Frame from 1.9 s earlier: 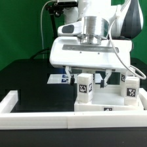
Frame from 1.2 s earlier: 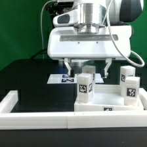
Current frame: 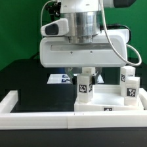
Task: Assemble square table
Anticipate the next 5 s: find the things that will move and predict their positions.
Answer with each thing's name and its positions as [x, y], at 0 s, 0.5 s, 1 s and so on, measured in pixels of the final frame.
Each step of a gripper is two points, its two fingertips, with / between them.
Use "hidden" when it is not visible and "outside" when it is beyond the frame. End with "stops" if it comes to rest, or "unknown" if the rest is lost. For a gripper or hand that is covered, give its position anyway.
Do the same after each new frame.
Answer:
white table leg: [85, 89] [85, 89] [90, 89] [91, 89] [92, 89] [92, 89] [93, 89] [92, 89] stops
white square tabletop: [108, 99] [109, 99] [111, 99] stops
white table leg: [132, 91] [132, 91] [136, 90] [136, 89] stops
white table leg: [127, 82] [127, 82] [124, 81] [123, 80] stops
white table leg: [89, 81] [88, 81] [87, 81] [86, 81] stops
gripper: [74, 84]/[95, 84] [79, 84]/[91, 84] [83, 84]/[93, 86] [88, 83]/[95, 86] [85, 82]/[98, 87] [80, 83]/[104, 86] [81, 84]/[108, 85] [81, 83]/[106, 83] [87, 83]/[99, 83] [87, 83]/[98, 84] [88, 83]/[96, 85]

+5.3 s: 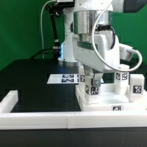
gripper: [91, 83]/[95, 86] [90, 82]/[97, 86] [84, 83]/[106, 87] [80, 84]/[107, 85] [83, 84]/[104, 84] [87, 84]/[99, 84] [87, 84]/[97, 86] [89, 84]/[95, 87] [88, 83]/[96, 88] [82, 83]/[103, 87] [80, 84]/[107, 85]

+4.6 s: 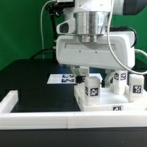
white table leg: [92, 91] [92, 91] [91, 91] [90, 91] [90, 91] [91, 91] [90, 92] [89, 92] stops
white table leg: [136, 88] [136, 88] [136, 89] [135, 89] [136, 90] [137, 89] [137, 91] [136, 92] stops
white table leg: [120, 80] [120, 80] [120, 80] [121, 80] [121, 80] [122, 80] [126, 81] [128, 82] stops
white table leg: [83, 82] [83, 82] [83, 82] [83, 82] [84, 82] [84, 82] [87, 82] [88, 82] stops
gripper: [81, 83]/[104, 87] [81, 84]/[107, 85] [83, 84]/[102, 84] [87, 84]/[99, 84] [86, 84]/[97, 86] [89, 84]/[96, 86] [88, 84]/[92, 86] [85, 83]/[97, 87] [79, 83]/[103, 86] [78, 83]/[105, 84] [82, 84]/[97, 84]

